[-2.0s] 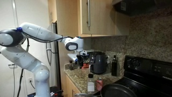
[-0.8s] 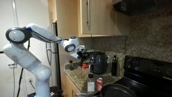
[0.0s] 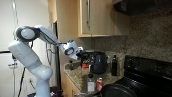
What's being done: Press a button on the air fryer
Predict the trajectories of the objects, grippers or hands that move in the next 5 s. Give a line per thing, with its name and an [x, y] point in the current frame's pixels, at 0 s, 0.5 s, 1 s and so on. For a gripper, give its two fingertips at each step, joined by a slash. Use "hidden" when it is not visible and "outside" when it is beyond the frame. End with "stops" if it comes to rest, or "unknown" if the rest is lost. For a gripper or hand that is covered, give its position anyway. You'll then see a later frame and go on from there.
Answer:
gripper: [84, 60]/[79, 59] [85, 60]/[81, 59] [85, 60]/[81, 60] [87, 57]/[83, 56] [87, 57]/[83, 57] [87, 60]/[83, 60] [87, 60]/[83, 60] [88, 59]/[84, 59] [88, 59]/[84, 59] [88, 59]/[83, 58] [87, 61]/[83, 60]

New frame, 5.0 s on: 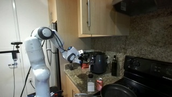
gripper: [87, 61]/[83, 60] [90, 61]/[86, 61] [87, 60]/[83, 59] [90, 60]/[86, 60] [90, 60]/[86, 59] [89, 60]/[85, 59] [89, 60]/[85, 59] [90, 61]/[86, 60] [90, 61]/[86, 60] [90, 60]/[87, 59] [91, 61]/[87, 60]

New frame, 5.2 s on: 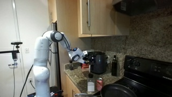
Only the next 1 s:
gripper: [91, 61]/[87, 60] [91, 61]/[87, 60] [82, 58]/[77, 58]

